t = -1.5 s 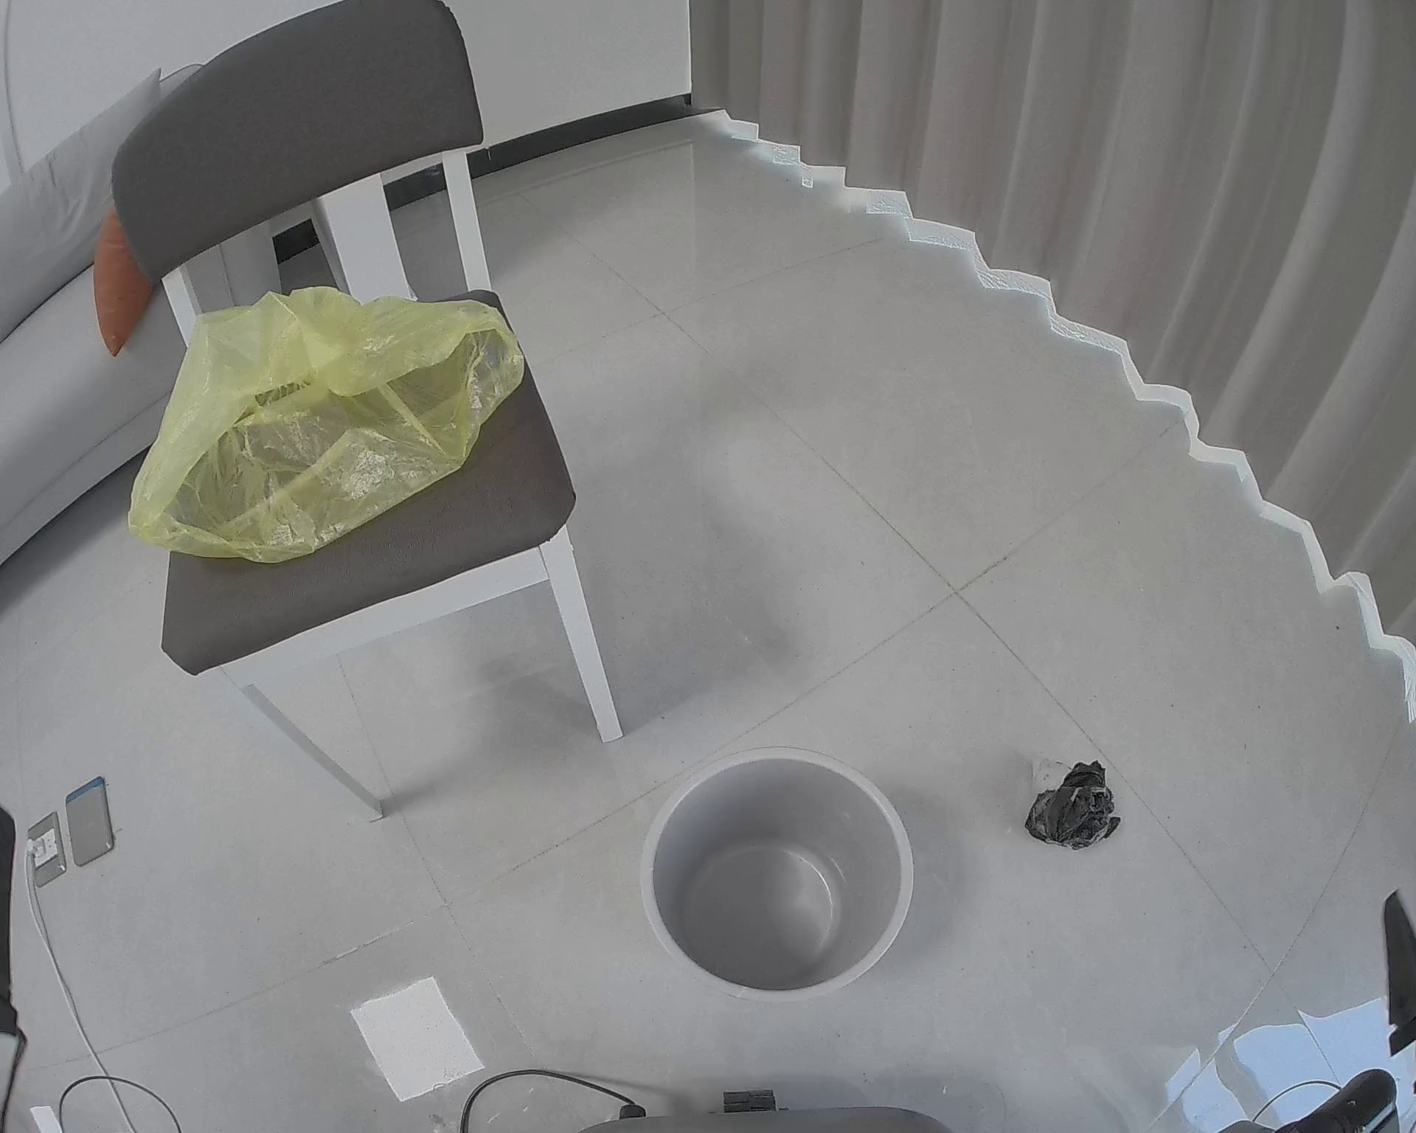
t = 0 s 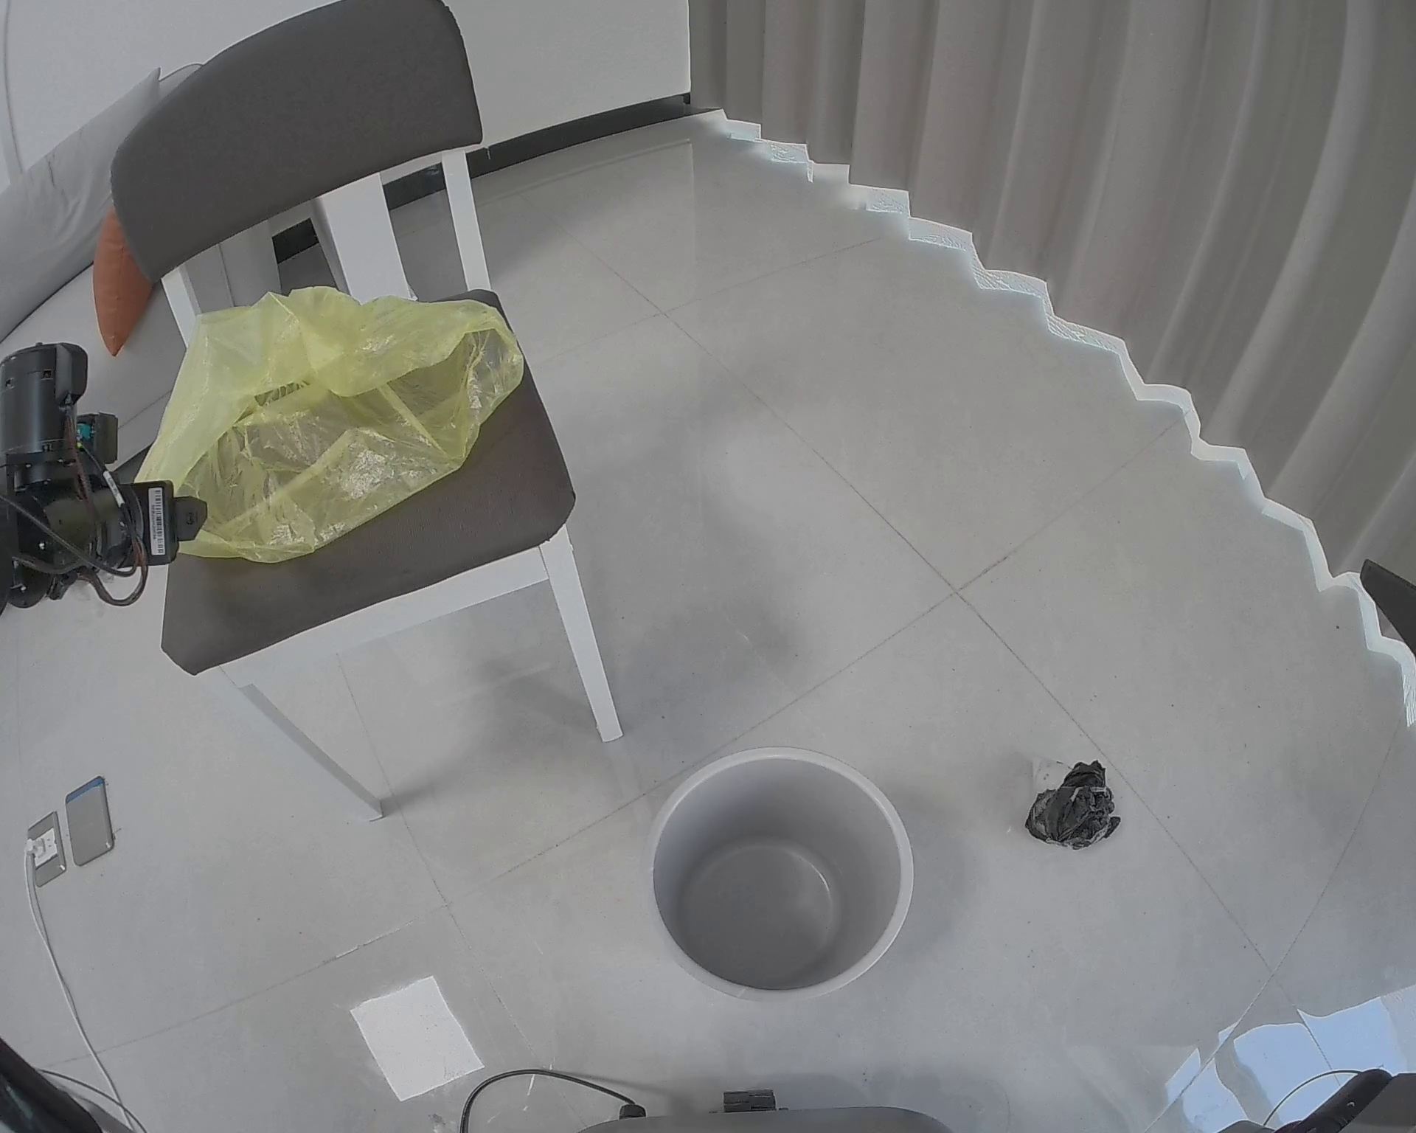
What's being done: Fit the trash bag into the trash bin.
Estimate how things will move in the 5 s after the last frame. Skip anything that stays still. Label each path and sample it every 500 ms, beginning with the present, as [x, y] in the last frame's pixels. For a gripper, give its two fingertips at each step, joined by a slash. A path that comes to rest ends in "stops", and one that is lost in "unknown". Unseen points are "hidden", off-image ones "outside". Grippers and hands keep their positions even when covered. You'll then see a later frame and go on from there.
yellow plastic trash bag: [323, 416] [321, 418] [319, 419] [316, 420] [351, 379] [394, 381] [626, 505] [712, 575] [735, 591] [727, 541] [724, 570]
robot's left gripper: [105, 526]/[201, 520] [111, 516]/[203, 509] [103, 516]/[191, 505] [144, 517]/[149, 516] [199, 407]/[204, 407] [311, 272]/[318, 277] [434, 377]/[440, 388] [541, 457]/[547, 472] [559, 351]/[567, 366] [559, 278]/[567, 292] [560, 260]/[569, 274]
robot's right gripper: [1370, 563]/outside [1365, 567]/outside [1357, 574]/outside [1356, 575]/outside [1343, 592]/[1404, 585] [1276, 612]/[1347, 582] [1205, 510]/[1280, 501] [1123, 496]/[1204, 495] [1060, 703]/[1146, 657] [1021, 731]/[1111, 679] [992, 722]/[1008, 714]

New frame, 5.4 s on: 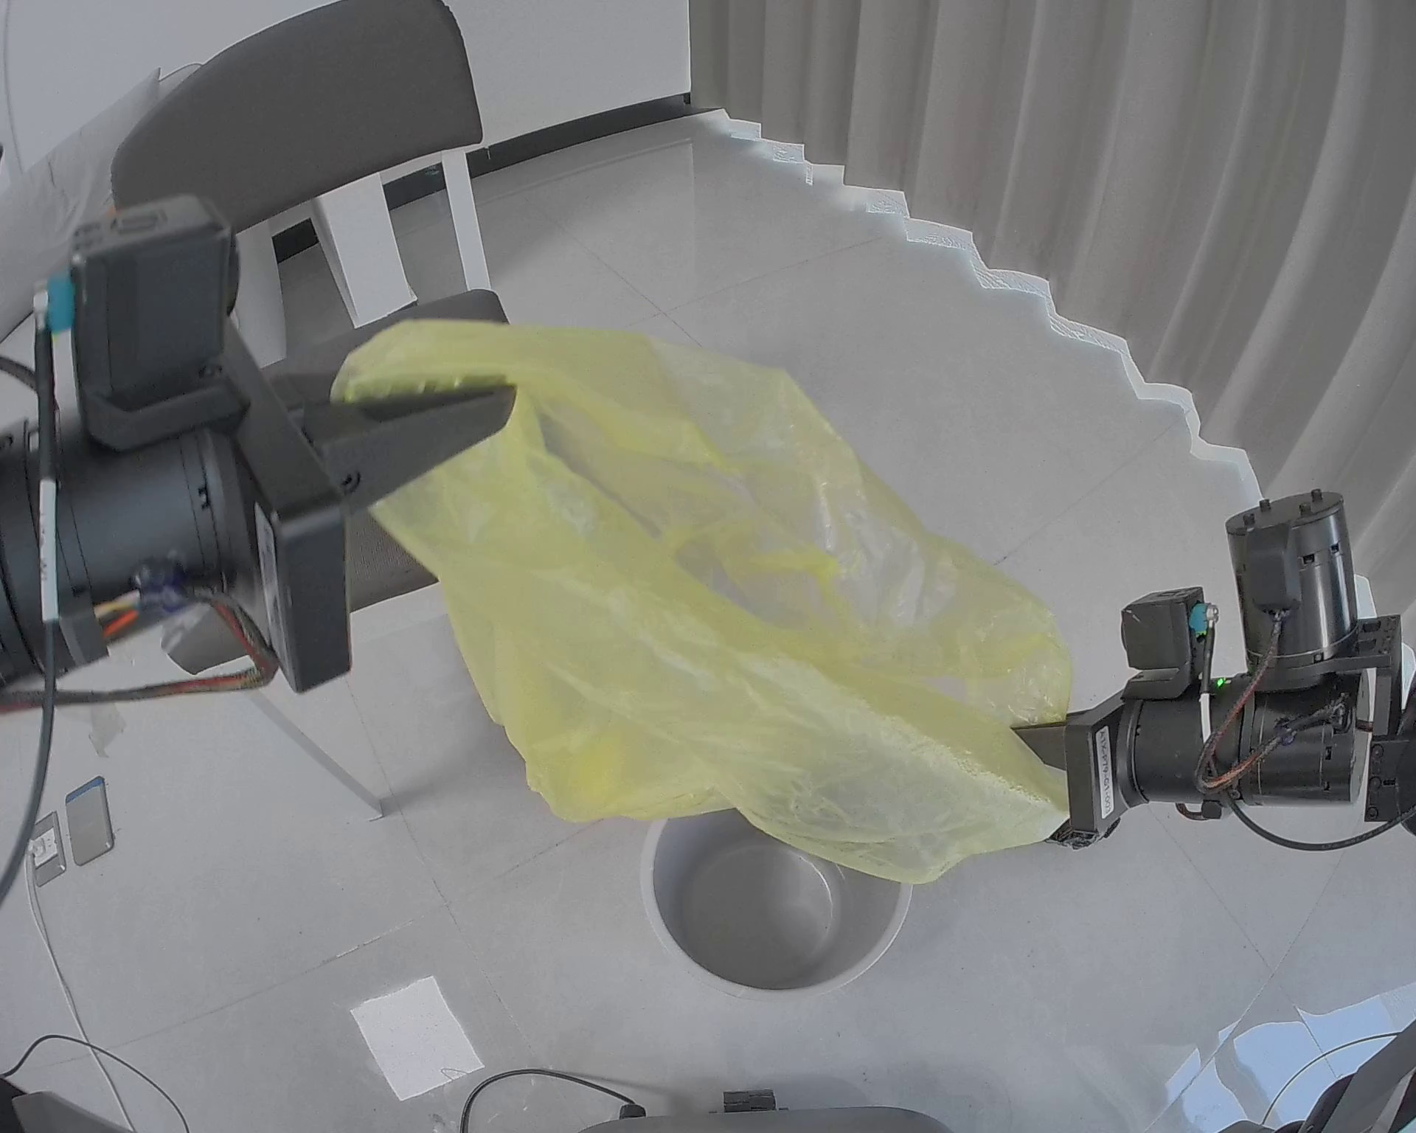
yellow plastic trash bag: [721, 609] [741, 708] [801, 839] [792, 859] [781, 867] [780, 889] [786, 918] [782, 918] [778, 919] [777, 921] [763, 910]
robot's left gripper: [499, 407]/[507, 415] [505, 584]/[513, 586] [647, 767]/[655, 769] [643, 837]/[650, 839] [621, 843]/[628, 845] [616, 908]/[621, 909] [653, 915]/[658, 917] [635, 913]/[640, 915] [634, 917]/[640, 919] [633, 915]/[642, 919] [585, 889]/[690, 927]
robot's right gripper: [1008, 734]/[1014, 732] [1004, 764]/[1009, 761] [986, 835]/[990, 832] [951, 831]/[956, 828] [926, 832]/[930, 830] [932, 839]/[936, 837] [930, 897]/[934, 895] [924, 926]/[971, 900] [869, 928]/[958, 848] [780, 918]/[860, 828] [745, 910]/[816, 824]

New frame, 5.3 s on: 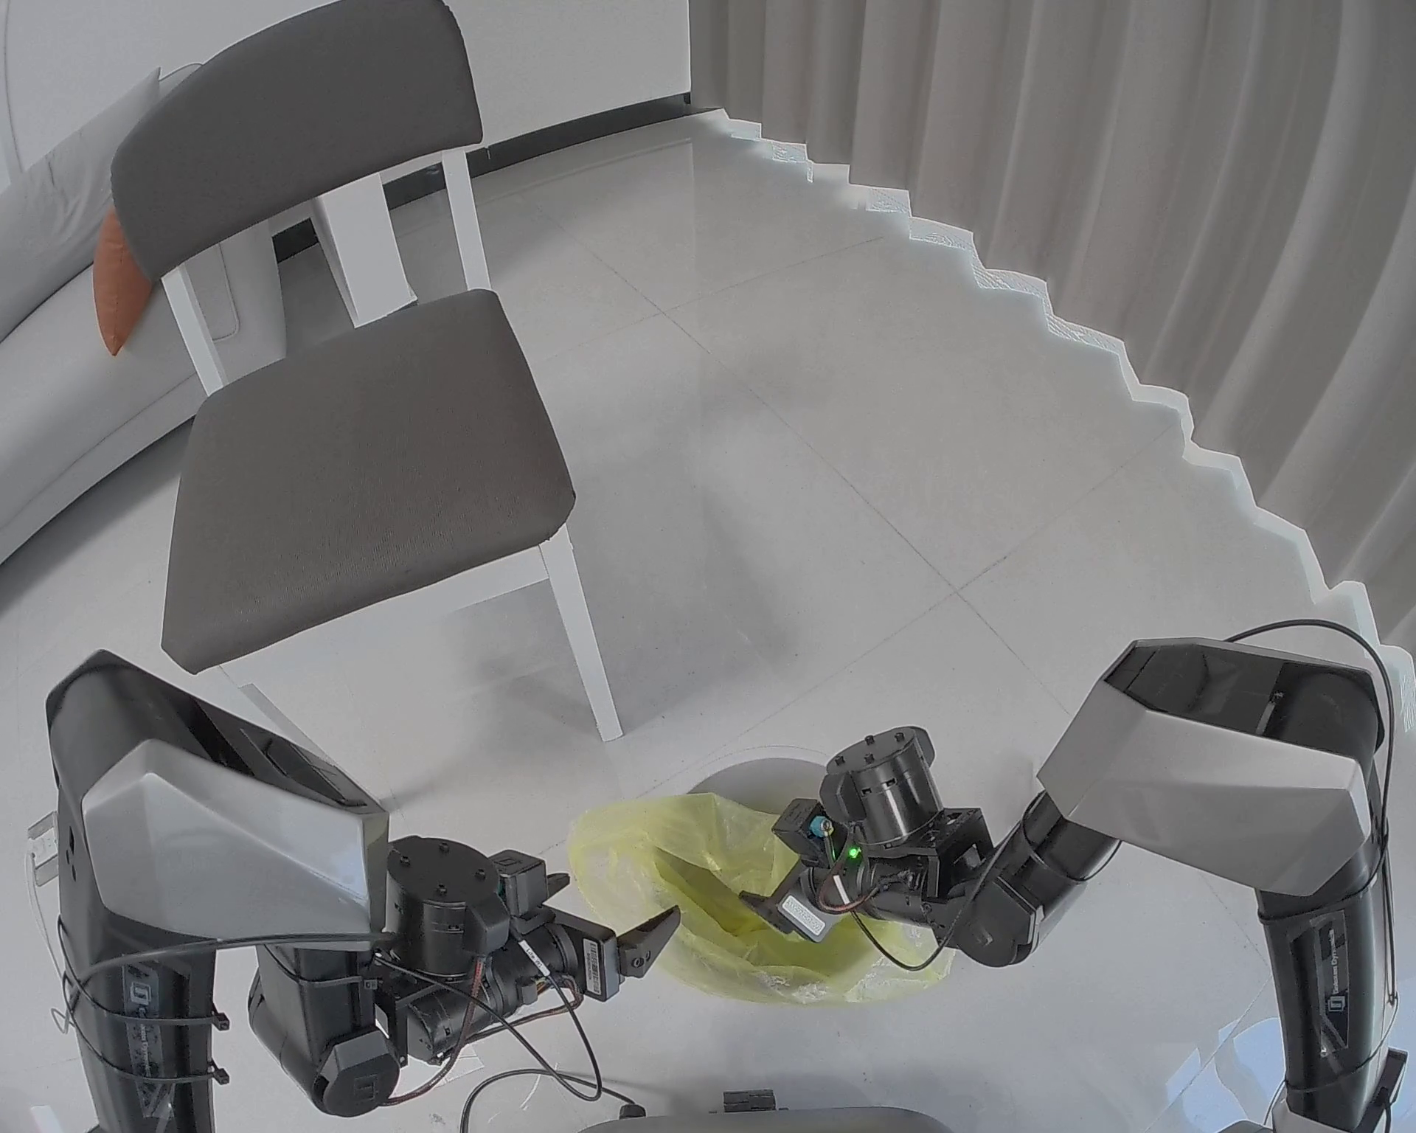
yellow plastic trash bag: [754, 903] [760, 890] [785, 861] [798, 848] [779, 855] [768, 855] stops
robot's left gripper: [570, 885]/[674, 921] [518, 868]/[623, 898] [479, 862]/[586, 891] [480, 859]/[587, 887] [482, 855]/[589, 879] [518, 779]/[635, 807] [556, 763]/[670, 815] [573, 779]/[677, 834] [492, 833]/[589, 887] [523, 839]/[620, 889] [531, 839]/[630, 884]
robot's right gripper: [746, 892]/[804, 820] [771, 829]/[775, 825] [818, 716]/[822, 712] [837, 666]/[840, 662] [783, 722]/[844, 642] [778, 698]/[872, 638] [900, 694]/[1006, 652] [1003, 705]/[1099, 675] [1013, 710]/[1108, 680] [967, 735]/[1061, 697] [818, 755]/[905, 702]

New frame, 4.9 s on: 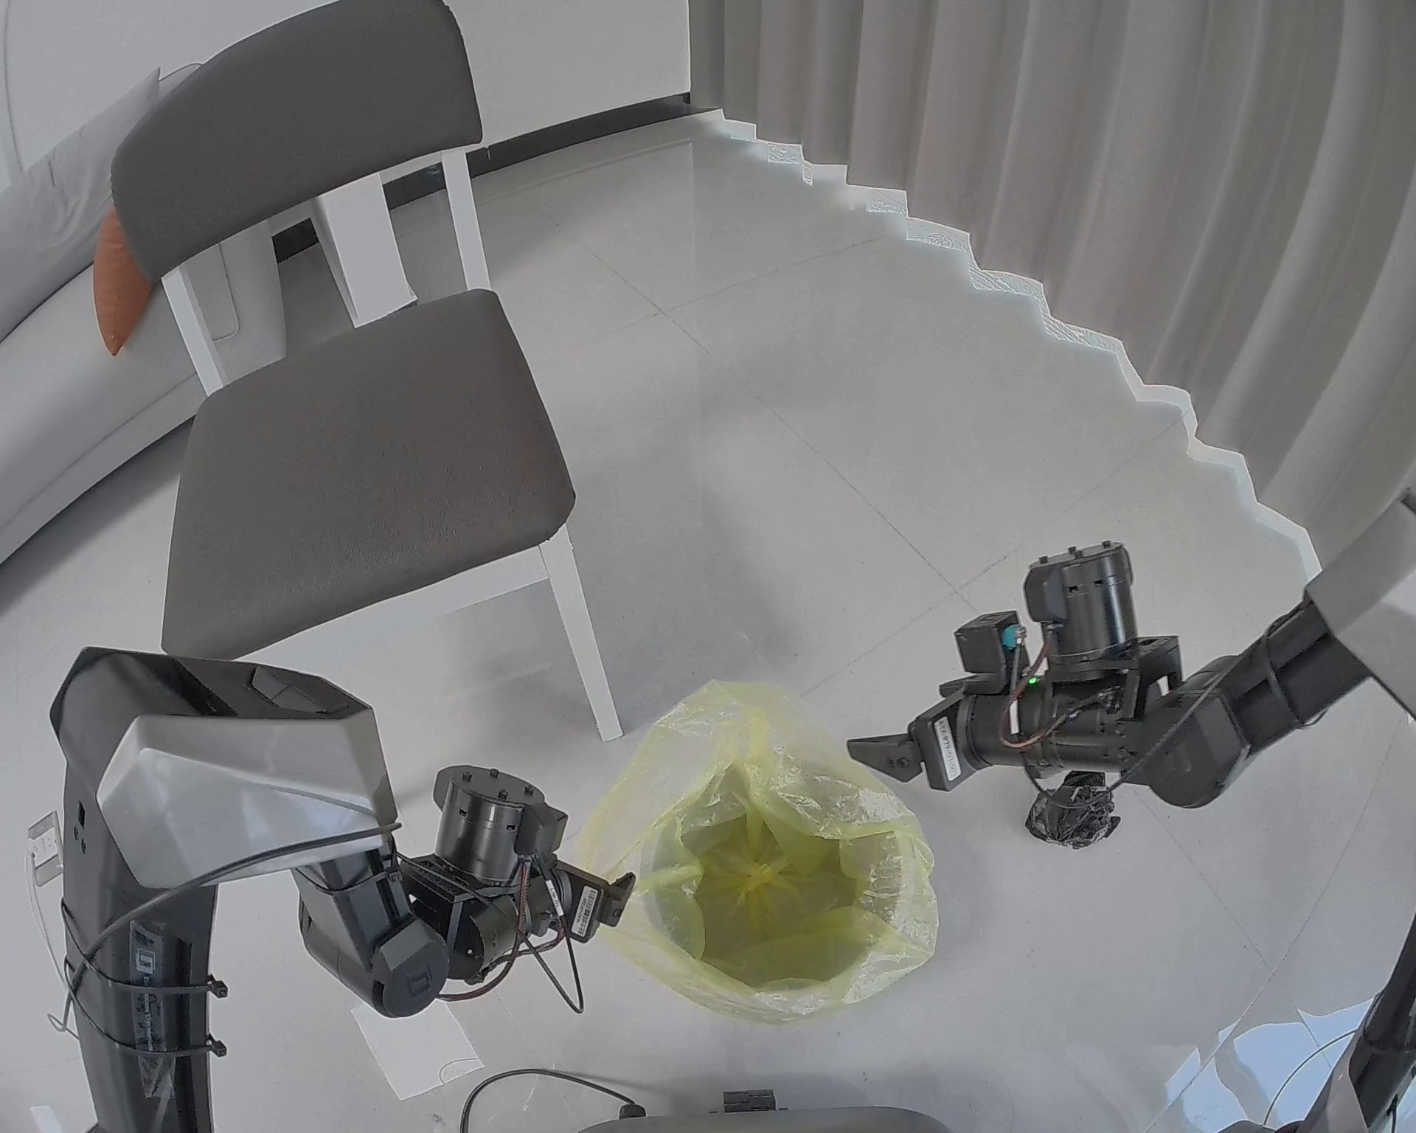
yellow plastic trash bag: [763, 861] [759, 861] [757, 853] [763, 862] [771, 874] [774, 879] [760, 870] [757, 878] [760, 891] stops
robot's left gripper: [530, 838]/[628, 883] [537, 837]/[636, 883] [536, 833]/[636, 877] [518, 833]/[615, 872] [523, 851]/[617, 889] [523, 855]/[618, 893] [510, 823]/[604, 851] [507, 848]/[598, 878] [519, 846]/[612, 877] [516, 843]/[611, 874] [499, 832]/[595, 862]
robot's right gripper: [851, 742]/[939, 691] [778, 783]/[861, 729] [795, 761]/[798, 759] [805, 719]/[809, 717] [837, 746]/[841, 744] [857, 758]/[861, 756] [841, 718]/[845, 716] [845, 752]/[849, 750] [841, 766]/[888, 739] [871, 748]/[947, 706] [822, 834]/[903, 764]

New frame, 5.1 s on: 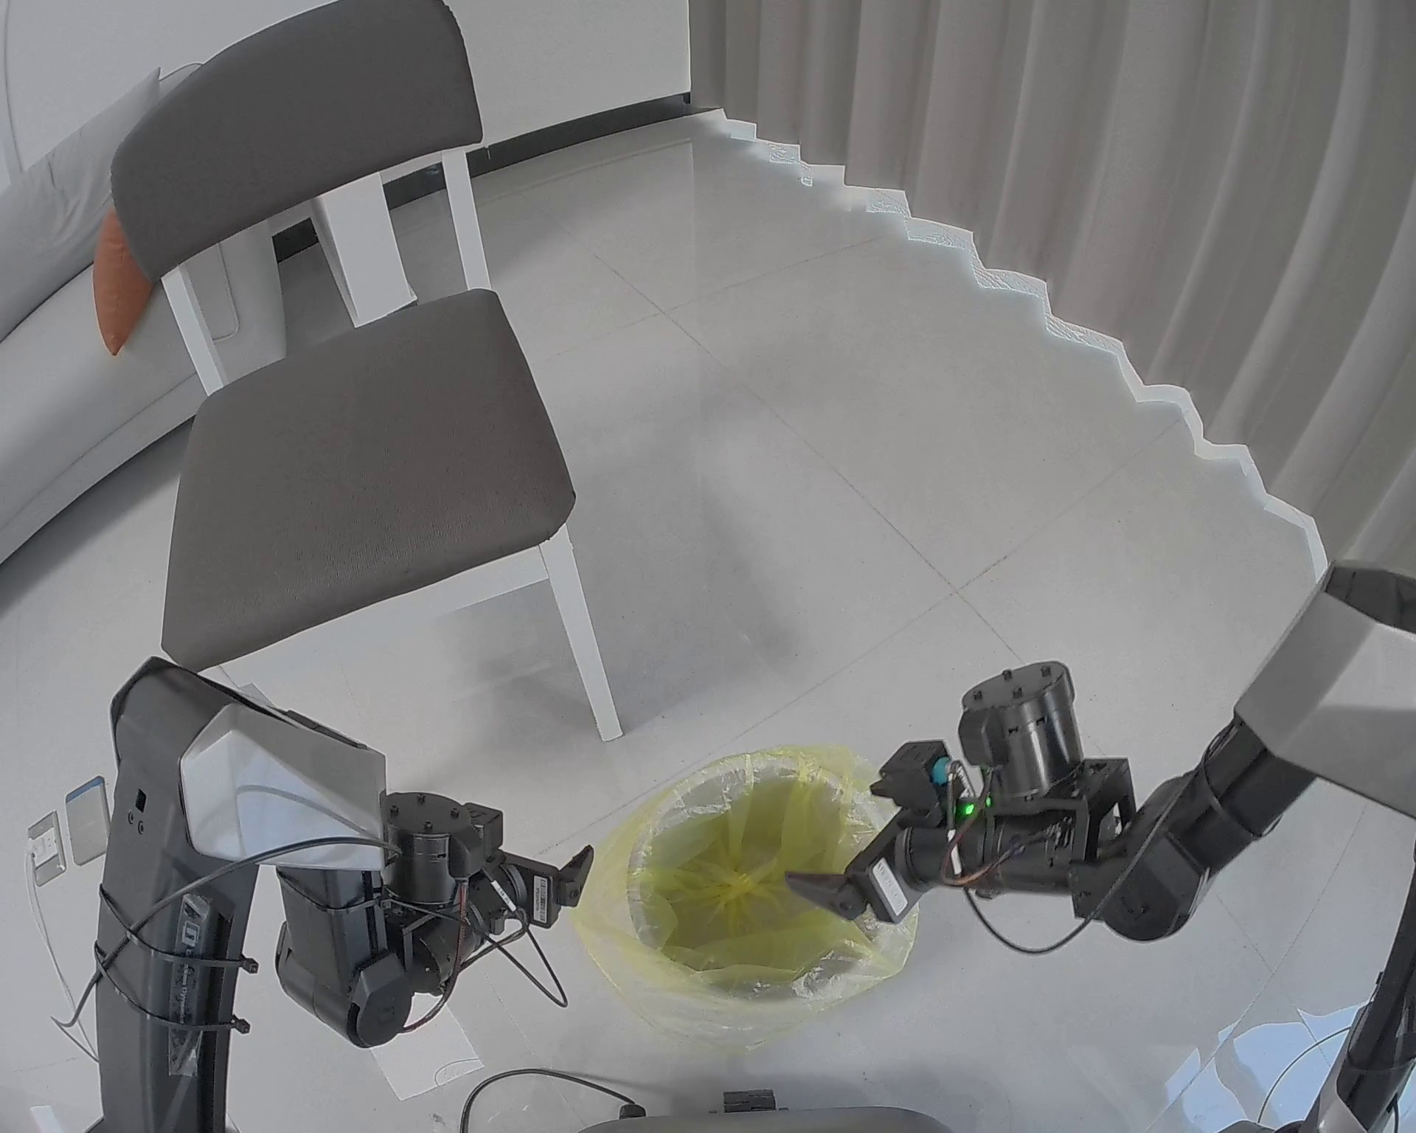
robot's left gripper: [492, 828]/[589, 857] [464, 832]/[567, 865] [464, 826]/[572, 860] [497, 857]/[603, 892] [499, 875]/[598, 909] [498, 895]/[592, 935] [508, 874]/[602, 912] [504, 872]/[601, 911] [497, 899]/[592, 939] stops
robot's right gripper: [793, 870]/[875, 790] [714, 929]/[792, 842] [739, 919]/[798, 827] [726, 985]/[780, 887] [719, 1034]/[768, 933] [724, 1045]/[771, 944] [760, 1042]/[812, 936] [851, 926]/[924, 825] [799, 885]/[854, 787] [808, 921]/[852, 823] [821, 882]/[872, 781]

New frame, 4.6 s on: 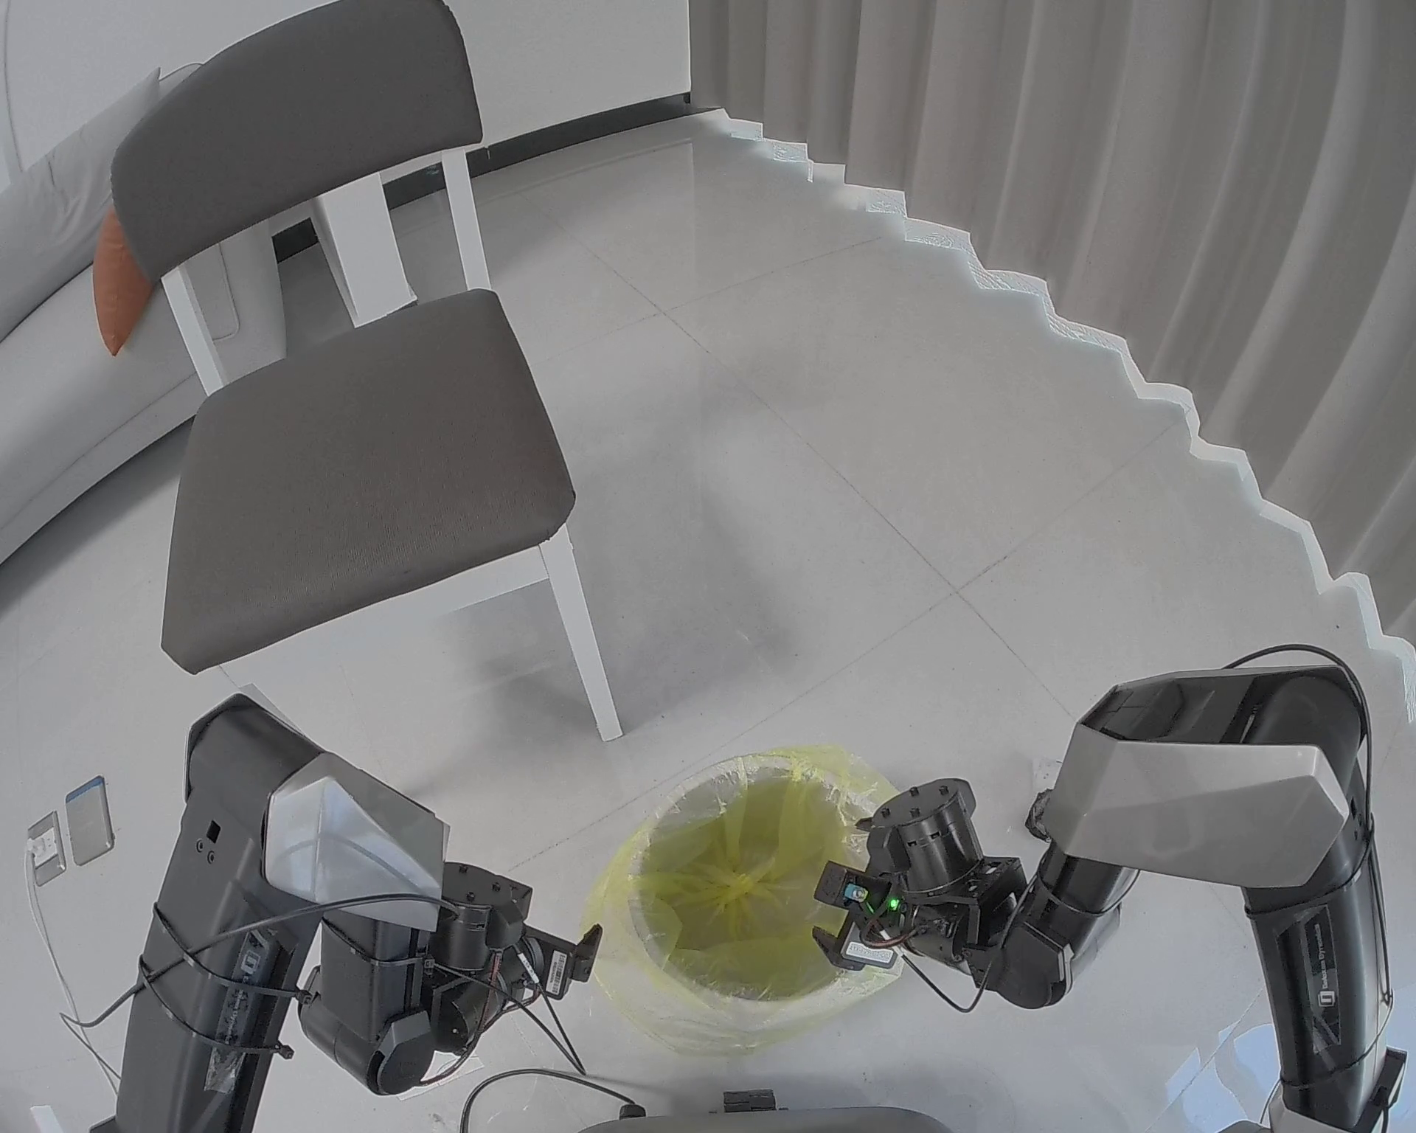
crumpled black plastic wad: [1073, 805] [1073, 805] [1073, 805] [1073, 805] [1073, 805] [1071, 809] [1060, 826] [1020, 810] [974, 786] [927, 762] [831, 818]
robot's left gripper: [500, 896]/[596, 936] [498, 894]/[595, 934] [502, 868]/[602, 907] [504, 859]/[605, 897] [507, 861]/[610, 899] [509, 860]/[612, 898] [512, 861]/[615, 898] [509, 864]/[613, 901] [501, 863]/[606, 900] [486, 850]/[595, 884] [486, 827]/[597, 860]
robot's right gripper: [817, 925]/[860, 827] [846, 855]/[902, 754] [1035, 764]/[1108, 694] [1056, 765]/[1122, 713] [1049, 801]/[1113, 757] [1076, 787]/[1099, 773] [1097, 787]/[1100, 785] [1120, 761]/[1123, 759] [1065, 689]/[1068, 685] [984, 682]/[988, 677] [850, 771]/[853, 764]

